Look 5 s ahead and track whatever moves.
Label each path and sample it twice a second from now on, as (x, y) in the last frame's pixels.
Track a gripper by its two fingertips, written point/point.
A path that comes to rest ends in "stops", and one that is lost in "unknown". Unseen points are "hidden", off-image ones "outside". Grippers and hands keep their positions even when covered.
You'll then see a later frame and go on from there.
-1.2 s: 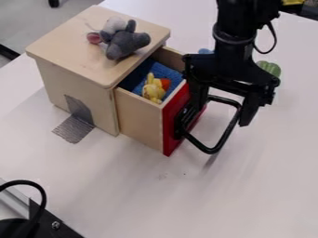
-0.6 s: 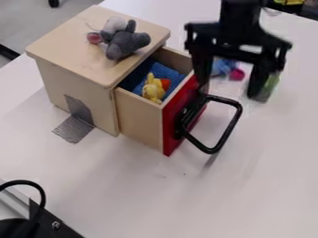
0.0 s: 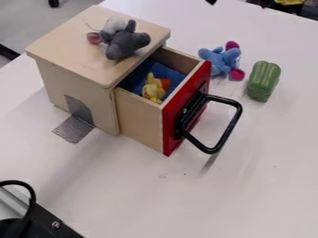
black robot gripper: (212, 4)/(263, 7) outside (168, 5)/(205, 9) (169, 34)/(204, 40) (169, 52)/(203, 60) (169, 49)/(203, 57) (179, 41)/(215, 47) (195, 52)/(231, 59) (200, 65)/(236, 74) (204, 76)/(237, 86) (211, 80)/(232, 86)

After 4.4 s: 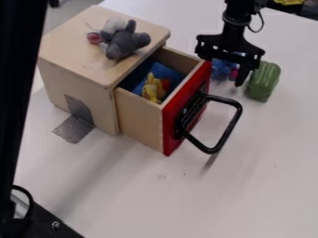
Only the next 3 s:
blue plush mouse: (224, 63) (219, 57) (214, 51) (215, 51) (219, 53) stops
green toy pepper: (263, 81) (266, 80) (269, 80) stops
black robot gripper: (203, 76)/(238, 86) (210, 79)/(233, 86) (217, 83)/(228, 87) (217, 68)/(224, 70) (214, 43)/(222, 44) (212, 26)/(222, 27) (208, 25)/(224, 26)

